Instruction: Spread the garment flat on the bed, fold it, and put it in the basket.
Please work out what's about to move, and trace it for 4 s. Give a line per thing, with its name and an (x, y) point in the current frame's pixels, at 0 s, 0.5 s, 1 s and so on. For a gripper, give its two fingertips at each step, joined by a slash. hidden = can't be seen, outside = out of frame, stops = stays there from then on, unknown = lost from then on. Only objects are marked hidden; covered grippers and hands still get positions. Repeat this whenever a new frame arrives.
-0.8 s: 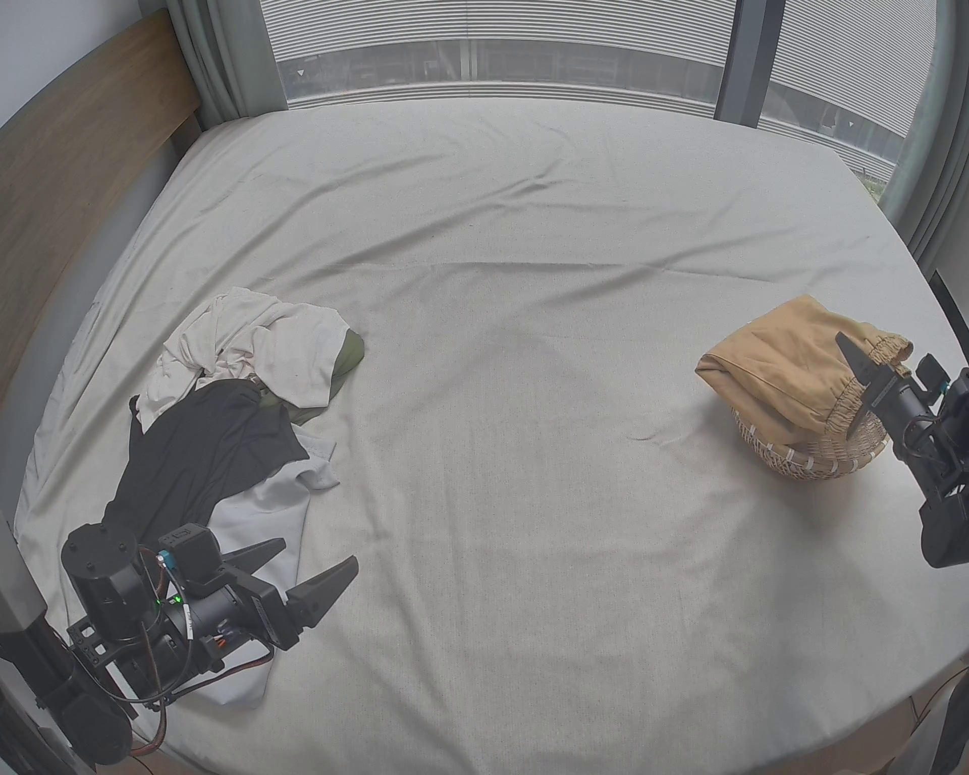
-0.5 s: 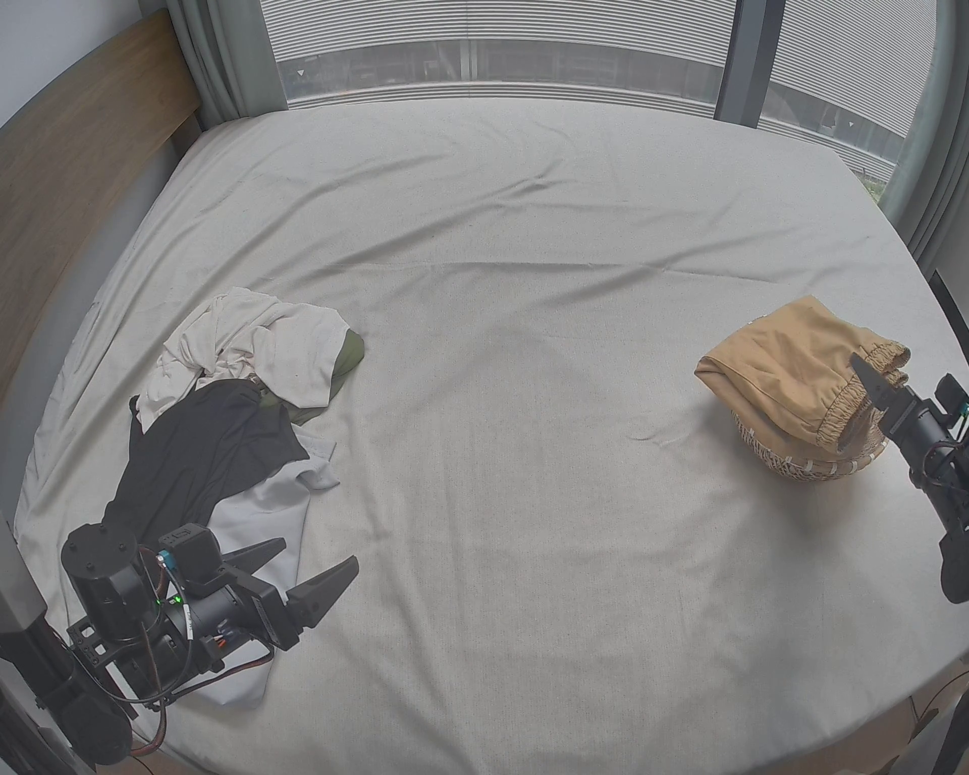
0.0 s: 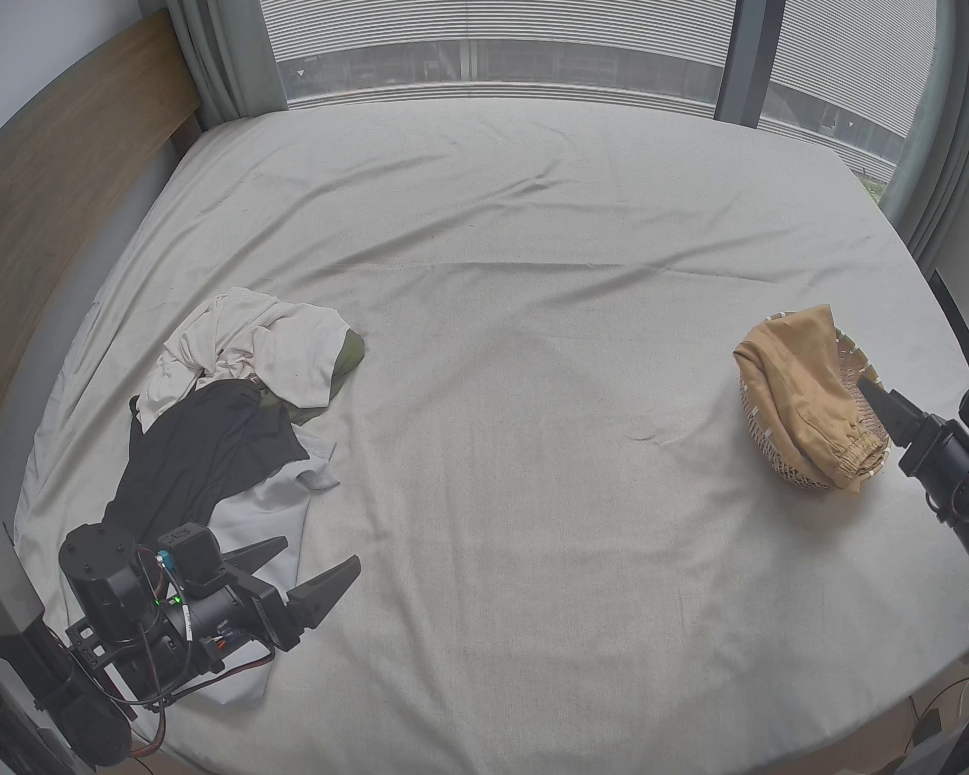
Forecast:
robot's left gripper: (286, 539)/(356, 562) (281, 520)/(355, 547) (239, 504)/(312, 530) (104, 537)/(155, 552) (56, 615)/(113, 643) (39, 648)/(103, 670) (55, 651)/(124, 693) (47, 650)/(115, 691) (45, 649)/(114, 690)
robot's right gripper: (856, 383)/(885, 393) (792, 541)/(815, 499) (862, 638)/(880, 574) (913, 674)/(936, 606) (933, 626)/outside (930, 631)/outside (919, 645)/(965, 603) (919, 642)/(962, 613) (909, 653)/(961, 609)

